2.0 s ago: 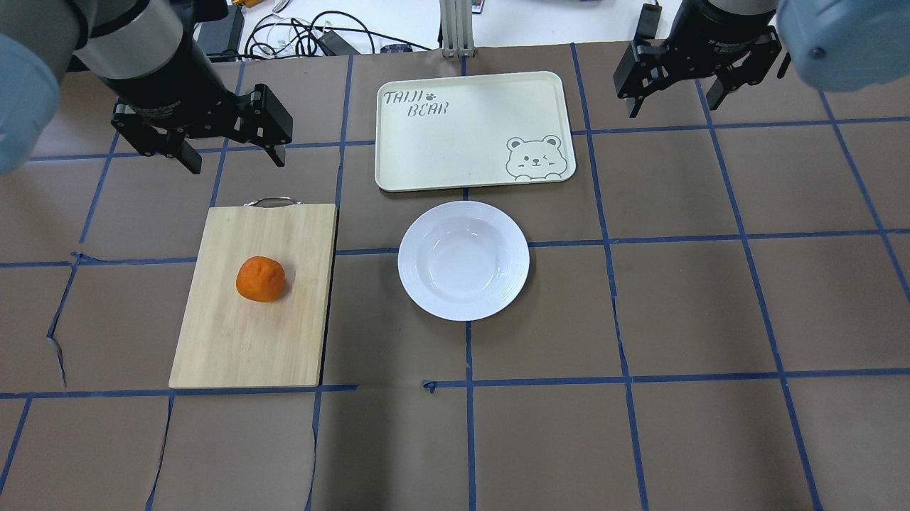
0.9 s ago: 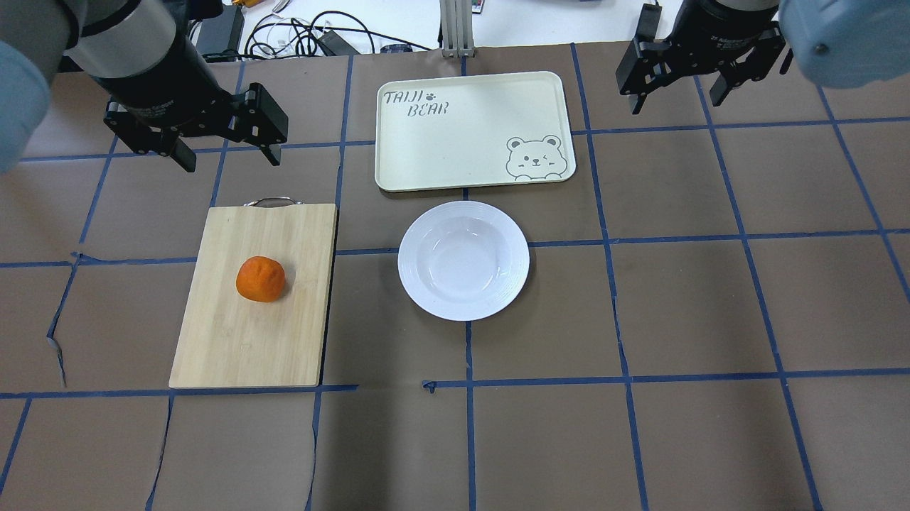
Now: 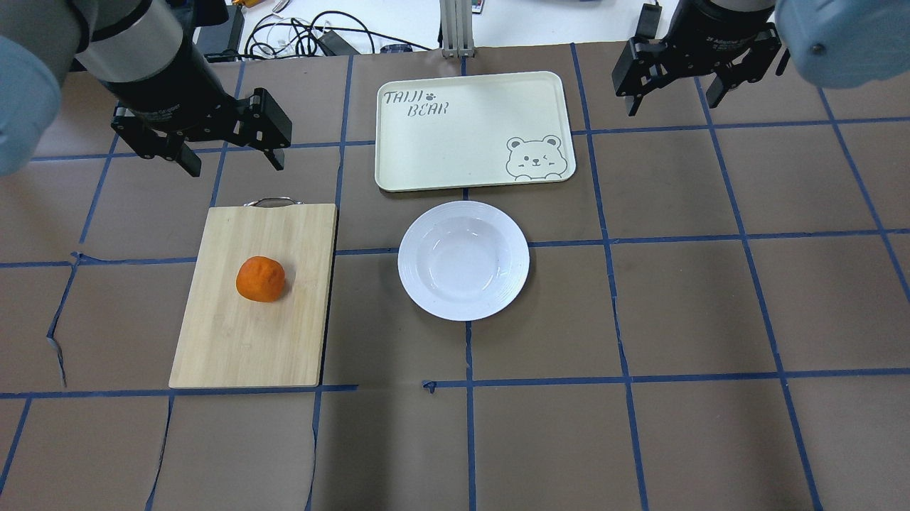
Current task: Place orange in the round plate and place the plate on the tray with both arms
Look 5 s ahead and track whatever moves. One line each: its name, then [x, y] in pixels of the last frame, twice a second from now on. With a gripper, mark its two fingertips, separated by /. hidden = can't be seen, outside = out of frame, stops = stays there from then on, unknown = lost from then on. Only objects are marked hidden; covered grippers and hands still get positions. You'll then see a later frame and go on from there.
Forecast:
orange: [260, 280] [260, 280] [260, 280] [260, 280] [260, 280] [261, 277] [262, 273] [264, 268] [293, 240] [399, 235] [454, 243]
robot's left gripper: [200, 171]/[276, 165] [199, 176]/[276, 169] [197, 180]/[274, 173] [200, 184]/[276, 178] [220, 239]/[287, 232] [229, 277]/[286, 277] [234, 274]/[287, 278] [244, 268]/[286, 271] [279, 233]/[318, 232] [390, 222]/[429, 211] [435, 238]/[472, 228]
robot's right gripper: [632, 110]/[706, 103] [632, 114]/[705, 107] [631, 114]/[704, 108] [632, 113]/[705, 108] [632, 114]/[706, 108] [632, 115]/[706, 109] [632, 117]/[705, 112] [632, 119]/[705, 113] [632, 119]/[705, 113] [635, 114]/[709, 108] [641, 128]/[718, 121]

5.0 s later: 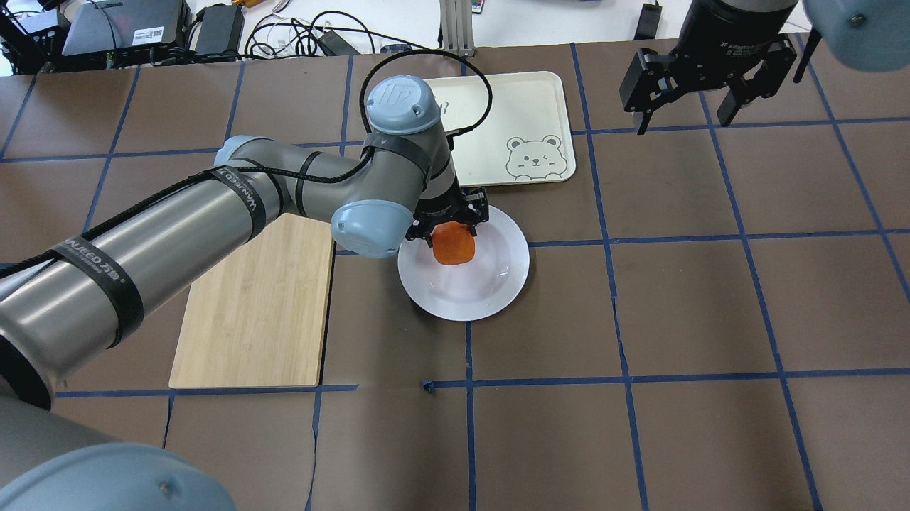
orange: [454, 243] [464, 250] [465, 251] [465, 251] [465, 251] [465, 251] [465, 248] [464, 238] [456, 207] [452, 162] [446, 113]
white round plate: [464, 260] [464, 260] [464, 260] [464, 260] [464, 260] [464, 260] [463, 258] [462, 252] [464, 234] [465, 181] [468, 123]
robot's left gripper: [435, 238]/[472, 228] [392, 206]/[447, 195] [281, 140]/[352, 127] [223, 143]/[298, 125] [231, 150]/[303, 135] [218, 146]/[291, 137] [214, 151]/[287, 142] stops
robot's right gripper: [641, 128]/[718, 121] [638, 145]/[712, 137] [575, 166]/[635, 169] [520, 212]/[566, 218] [507, 234]/[550, 241] [504, 245]/[545, 252] [502, 251]/[534, 258] [503, 257]/[506, 259] [502, 240]/[505, 242] [505, 190]/[507, 192] [503, 123]/[506, 124]

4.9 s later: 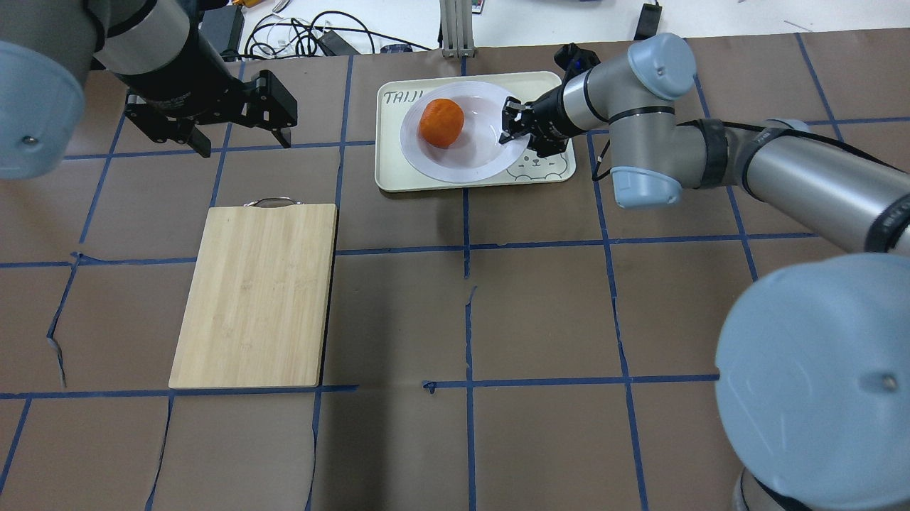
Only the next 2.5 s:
orange: [441, 122] [456, 97] [453, 106] stops
white round plate: [465, 131] [474, 109] [475, 117] stops
robot's right gripper: [503, 137]/[506, 139] [512, 117]/[514, 118] [511, 116]/[525, 127] [561, 97]/[600, 123] [638, 110]/[702, 119] [642, 118]/[720, 122]

